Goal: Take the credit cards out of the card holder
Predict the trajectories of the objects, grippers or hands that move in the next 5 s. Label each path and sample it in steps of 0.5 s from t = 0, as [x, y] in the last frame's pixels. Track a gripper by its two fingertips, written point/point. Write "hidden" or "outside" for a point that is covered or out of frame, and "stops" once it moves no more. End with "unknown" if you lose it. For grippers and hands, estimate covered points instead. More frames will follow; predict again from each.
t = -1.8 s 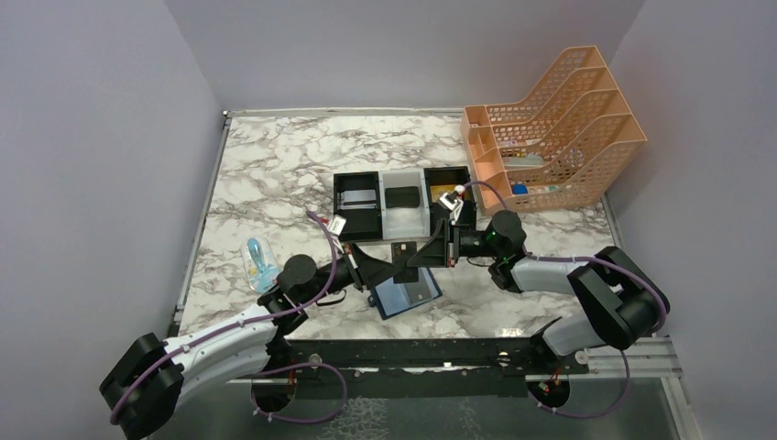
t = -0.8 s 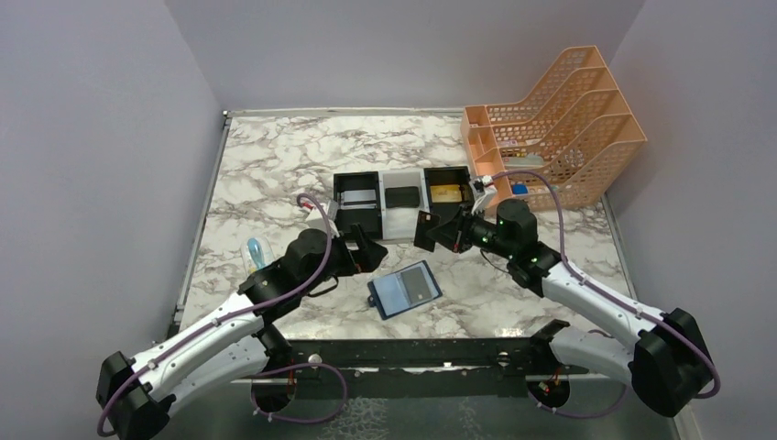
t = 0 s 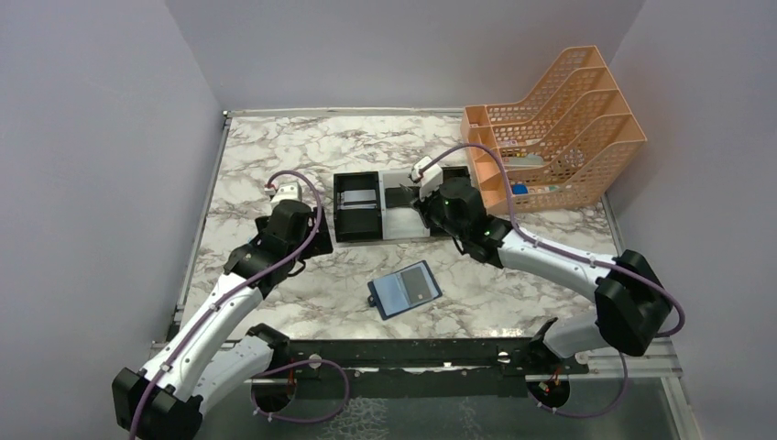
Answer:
robot's left gripper: [289, 243]/[326, 237] [281, 240]/[319, 233] [282, 241]/[320, 235] [281, 241]/[319, 235] [281, 241]/[319, 235] [281, 241]/[319, 235] [282, 241]/[320, 235] [304, 238]/[340, 236] [376, 266]/[402, 268] [381, 291]/[406, 291] [378, 299]/[397, 299]
robot's right gripper: [414, 199]/[415, 198] [409, 195]/[410, 193] [404, 187]/[404, 186] [402, 188]/[402, 187] [401, 191]/[402, 188] [403, 200]/[405, 189] [399, 192]/[403, 181] [413, 202]/[422, 197] [419, 274]/[427, 272] [423, 281]/[430, 279] [424, 286]/[431, 284]

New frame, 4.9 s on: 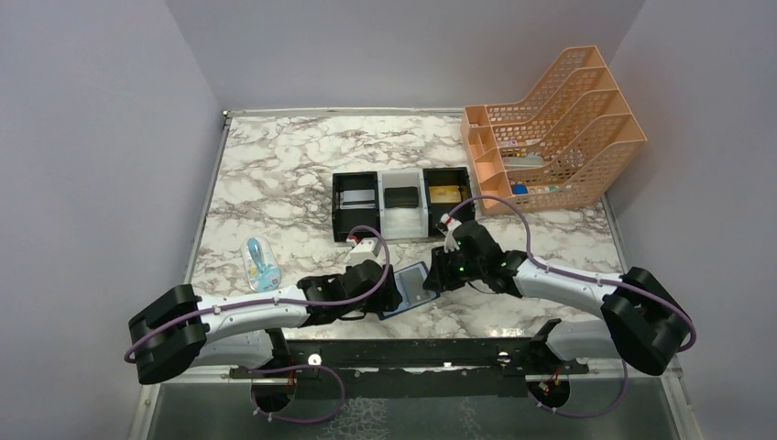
robot's left gripper: [379, 297]/[401, 298] [376, 300]/[392, 301] [371, 298]/[393, 300] [364, 301]/[384, 302] [366, 301]/[378, 301] stops
robot's right gripper: [424, 285]/[431, 283] [420, 287]/[426, 285] [414, 287]/[419, 286] [411, 289]/[416, 287] [413, 293]/[420, 291] [411, 292]/[418, 290] [405, 288]/[412, 288] [415, 289]/[423, 289] stops

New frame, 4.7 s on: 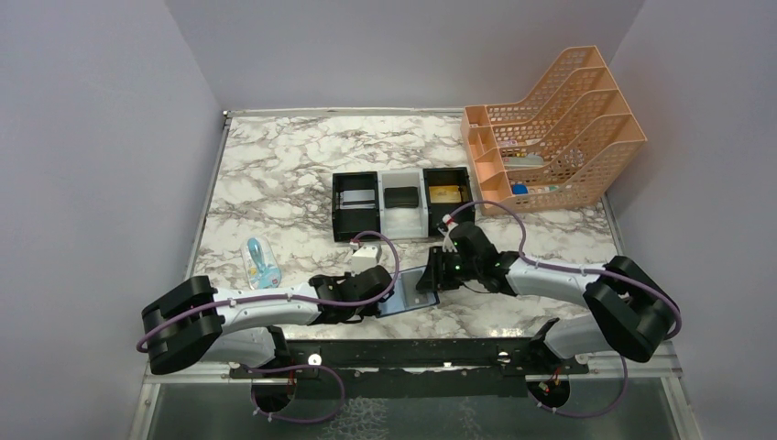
black credit card: [415, 289] [415, 288] [414, 287] [413, 286] [408, 286] [401, 289] stops
robot's left gripper: [374, 301]/[378, 302] [373, 302]/[377, 302] [373, 302]/[376, 302] [374, 302]/[376, 302] [374, 302]/[376, 302] [374, 301]/[379, 301] [369, 297]/[383, 299] stops
robot's right gripper: [418, 286]/[426, 286] [417, 283]/[426, 283] [415, 284]/[422, 284] [415, 282]/[420, 281] [406, 286]/[410, 285] [390, 290]/[396, 288] [400, 273]/[408, 272] [401, 285]/[407, 285] stops

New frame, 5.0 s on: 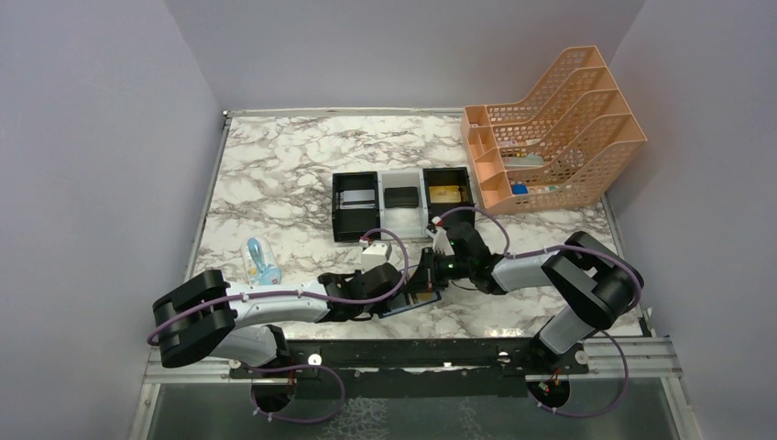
black credit card: [401, 292] [406, 289] [406, 289] [407, 289] [407, 289] [408, 289] [410, 287] stops
robot's left gripper: [385, 299]/[389, 300] [385, 300]/[388, 300] [384, 291]/[396, 293] [390, 294]/[396, 295] [392, 294]/[396, 294] [392, 294]/[396, 294] [392, 294]/[395, 294] [392, 294]/[395, 294] [392, 294]/[395, 295] [382, 295]/[389, 296] [365, 276]/[392, 281]
robot's right gripper: [403, 290]/[404, 290] [409, 288]/[410, 288] [410, 290]/[411, 290] [410, 290]/[411, 290] [407, 289]/[409, 289] [409, 287]/[410, 287] [408, 291]/[410, 291] [407, 291]/[409, 291] [411, 285]/[412, 285] [420, 276]/[420, 276] [414, 289]/[415, 289]

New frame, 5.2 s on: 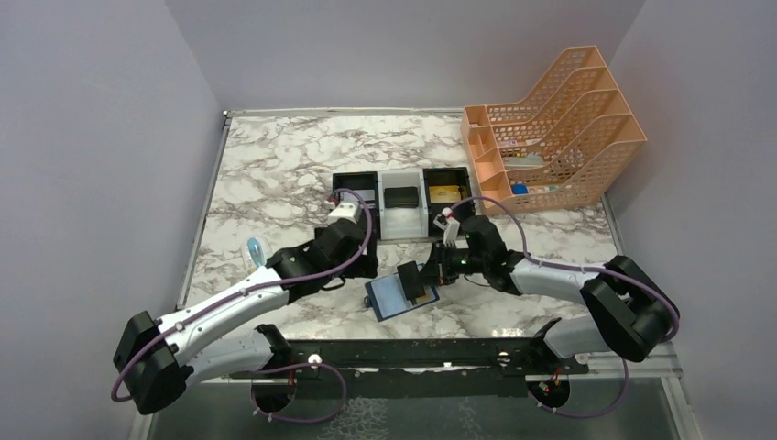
black credit card: [412, 281] [425, 244] [416, 216] [397, 226] hidden hidden hidden hidden hidden hidden [401, 197]
robot's left gripper: [344, 259]/[377, 262] [301, 241]/[338, 238] [299, 243]/[336, 240] stops
robot's right gripper: [413, 281]/[414, 281] [427, 243]/[428, 243] [426, 220]/[427, 219] [402, 226]/[403, 224] [406, 197]/[407, 195] [399, 197]/[399, 195] [402, 189]/[403, 187] [402, 190]/[402, 188] [404, 197]/[405, 191] [403, 198]/[405, 190] [408, 197]/[415, 188]

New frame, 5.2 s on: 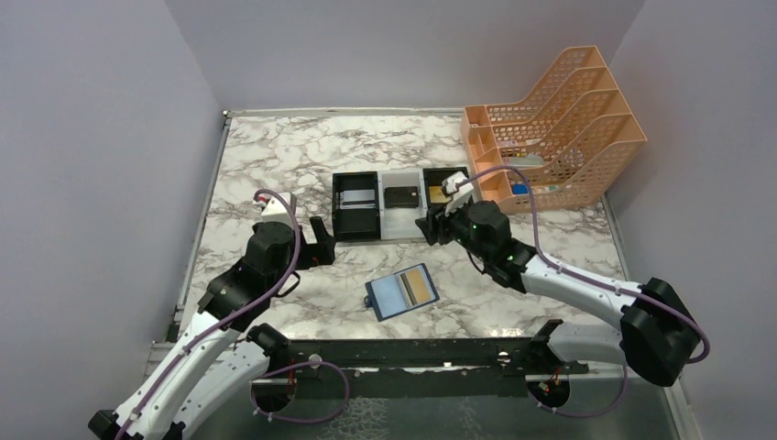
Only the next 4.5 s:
robot's left gripper: [296, 242]/[333, 239] [343, 254]/[373, 255] [385, 279]/[408, 284] [400, 283]/[415, 284] [399, 289]/[410, 289] [400, 290]/[407, 289] stops
robot's right gripper: [417, 219]/[433, 210] [417, 260]/[429, 255] [417, 278]/[426, 276] [421, 283]/[426, 282] [420, 285]/[423, 284] [419, 285]/[423, 284] [419, 285]/[423, 285] [420, 286]/[424, 285] [423, 287]/[427, 286] [416, 283]/[420, 282]

